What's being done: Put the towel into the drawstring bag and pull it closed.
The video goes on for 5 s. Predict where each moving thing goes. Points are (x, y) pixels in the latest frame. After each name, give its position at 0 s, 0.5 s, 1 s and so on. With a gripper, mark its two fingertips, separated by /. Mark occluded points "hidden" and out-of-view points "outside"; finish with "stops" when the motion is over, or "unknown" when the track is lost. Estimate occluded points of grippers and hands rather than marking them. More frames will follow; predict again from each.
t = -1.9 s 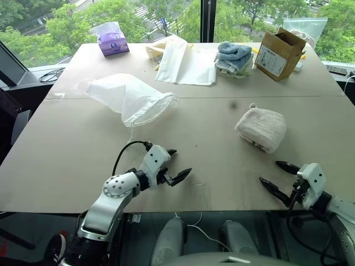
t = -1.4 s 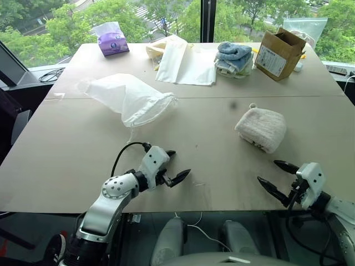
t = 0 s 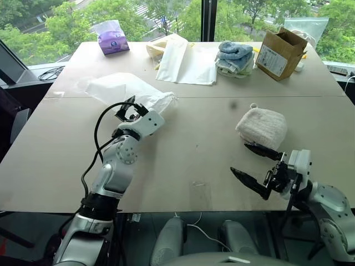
white drawstring bag: (131, 99) (138, 93) (145, 88) (153, 80) (160, 83) (170, 82) (180, 82) (192, 85) (181, 77) (164, 53) (165, 49)
folded pale pink towel: (261, 129) (261, 129) (261, 129) (255, 127) (247, 126) (237, 104) (228, 81) (210, 87) (209, 103) (210, 91) (219, 88)
left gripper: (135, 96)/(143, 112) (137, 94)/(142, 104) (139, 92)/(141, 95) (141, 78)/(143, 82) (149, 77)/(149, 81) (163, 82)/(164, 85) (177, 88)/(178, 90) (190, 92)/(191, 95) (200, 92)/(201, 95) (209, 93)/(209, 95) (211, 89)/(212, 92)
right gripper: (230, 167)/(244, 144) (251, 149)/(269, 135) (272, 131)/(293, 125) (264, 123)/(278, 124) (244, 123)/(249, 125) (243, 103)/(247, 105) (242, 84)/(245, 84) (219, 89)/(222, 89) (210, 109)/(212, 108) (210, 99)/(212, 98) (220, 95)/(222, 93)

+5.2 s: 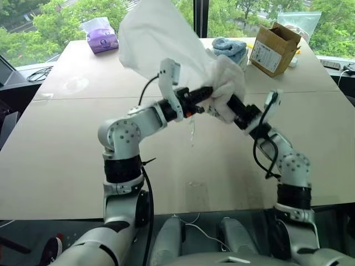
white drawstring bag: (166, 50) (197, 90) (200, 91) (200, 89) (196, 79) (192, 70) (184, 58) (192, 61) (201, 76) (201, 104) (202, 103)
folded pale pink towel: (223, 89) (243, 109) (227, 127) (223, 128) (222, 119) (221, 110) (218, 100) (222, 100) (229, 114) (228, 124) (228, 124)
left gripper: (212, 88)/(213, 90) (209, 88)/(210, 90) (211, 96)/(213, 98) (217, 102)/(219, 103) (221, 106)/(223, 108) (225, 110)/(226, 112) (228, 110)/(228, 111) (234, 113)/(235, 115) (237, 117)/(238, 119) (220, 116)/(221, 117) (220, 115)/(221, 117)
right gripper: (225, 95)/(227, 93) (245, 112)/(247, 111) (227, 128)/(230, 128) (225, 130)/(228, 128) (226, 120)/(229, 117) (227, 110)/(229, 107) (225, 103)/(229, 101) (230, 106)/(235, 102) (236, 119)/(242, 114) (232, 133)/(238, 131) (233, 138)/(246, 135)

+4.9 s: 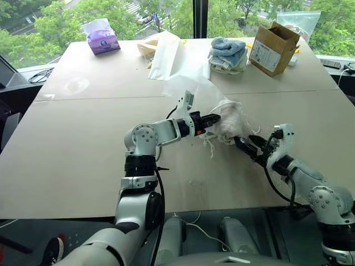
white drawstring bag: (202, 104) (199, 99) (195, 90) (198, 86) (206, 91) (203, 99) (194, 97) (189, 99) (191, 105) (184, 109) (181, 110)
folded pale pink towel: (228, 124) (226, 121) (221, 116) (220, 113) (225, 115) (226, 118) (210, 114) (203, 113) (200, 114) (192, 116) (189, 117)
left gripper: (220, 115)/(221, 117) (221, 117)/(222, 119) (230, 121)/(231, 123) (236, 120)/(237, 122) (228, 110)/(229, 112) (225, 112)/(226, 114) (227, 118)/(227, 120) (224, 114)/(225, 116) (213, 104)/(215, 106) (195, 110)/(196, 111) (192, 112)/(193, 114)
right gripper: (234, 137)/(248, 136) (229, 135)/(237, 131) (225, 124)/(230, 121) (228, 119)/(232, 117) (231, 125)/(237, 123) (230, 120)/(236, 117) (215, 116)/(222, 111) (214, 121)/(225, 113) (228, 120)/(245, 112) (224, 123)/(242, 111) (218, 117)/(234, 99)

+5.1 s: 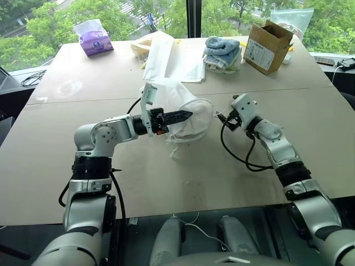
white drawstring bag: (181, 110) (190, 102) (201, 91) (211, 84) (219, 92) (220, 92) (218, 92) (215, 92) (208, 64) (202, 47) (202, 66)
folded pale pink towel: (189, 117) (196, 107) (205, 95) (214, 89) (223, 102) (224, 103) (221, 101) (217, 96) (206, 65) (199, 49) (200, 70)
left gripper: (192, 112)/(193, 114) (195, 99)/(196, 100) (198, 81)/(200, 83) (197, 75)/(201, 77) (184, 107)/(192, 111) (189, 123)/(196, 132) (198, 119)/(203, 128) (186, 108)/(190, 112) outside outside outside
right gripper: (217, 115)/(233, 96) (234, 76)/(245, 68) (260, 35)/(268, 31) (279, 2)/(284, 0) (267, 0)/(272, 0) (262, 0)/(267, 0) (260, 0)/(265, 0) (262, 0)/(267, 0) outside outside outside

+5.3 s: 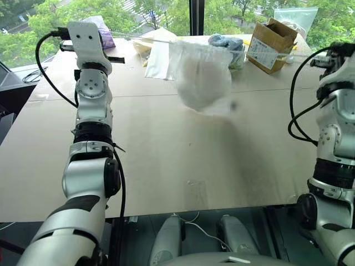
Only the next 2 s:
white drawstring bag: (202, 78) (201, 83) (195, 109) (203, 130) (205, 134)
folded pale pink towel: (201, 83) (200, 88) (195, 111) (201, 134) (203, 139)
left gripper: (98, 33)/(100, 35) (81, 39)/(83, 42) (127, 47)/(133, 52) (126, 127)/(135, 141) (131, 146)/(140, 164)
right gripper: (333, 56)/(336, 54) (342, 77)/(345, 75) (278, 81)/(288, 78) (274, 152)/(282, 141) (301, 197)/(302, 179)

